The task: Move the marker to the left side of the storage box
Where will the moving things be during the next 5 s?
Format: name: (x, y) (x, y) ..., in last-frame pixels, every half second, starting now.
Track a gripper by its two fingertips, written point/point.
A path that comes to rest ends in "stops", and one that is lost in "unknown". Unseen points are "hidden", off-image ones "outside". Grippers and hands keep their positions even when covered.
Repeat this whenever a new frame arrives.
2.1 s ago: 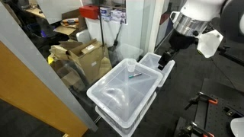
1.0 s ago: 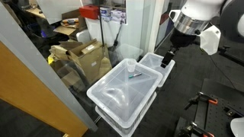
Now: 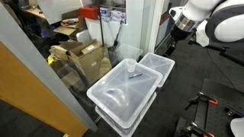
gripper: (167, 44)/(164, 55) (169, 41)/(168, 52) (163, 42)/(164, 52) (161, 49)/(163, 59) (161, 50)/(163, 60) (160, 54)/(162, 64) (156, 59)/(159, 68) (153, 61)/(156, 70) (149, 62)/(152, 70) (144, 62)/(146, 71) (142, 65)/(145, 72)

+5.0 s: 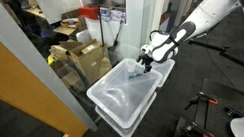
gripper: (142, 65)/(145, 72) (141, 67)/(144, 74) (140, 69)/(143, 76) (139, 70)/(142, 77) (138, 71)/(141, 78) (138, 71)/(141, 78) (138, 73)/(140, 76) (138, 74)/(139, 75) (138, 73)/(139, 74) stops

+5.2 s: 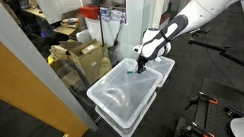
teal-capped marker: (134, 72) (133, 75) (130, 78) (126, 84) (121, 89) (116, 93) (111, 94) (109, 96) (109, 98) stops
gripper: (139, 71)/(139, 73) (138, 74)/(139, 76) (136, 78)/(136, 80) (130, 83)/(130, 85) (127, 89)/(126, 91) (120, 95)/(119, 96) (114, 96)/(113, 98) (111, 96)/(110, 98) (111, 98)/(110, 100) (113, 97)/(109, 102) (113, 95)/(107, 103)

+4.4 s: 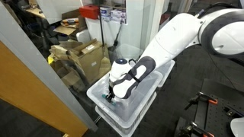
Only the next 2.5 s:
gripper: (113, 98)/(110, 101) (114, 95)/(107, 102) (112, 96)/(105, 104) (112, 96)/(104, 105) (114, 94)/(106, 103) (118, 91)/(110, 101)

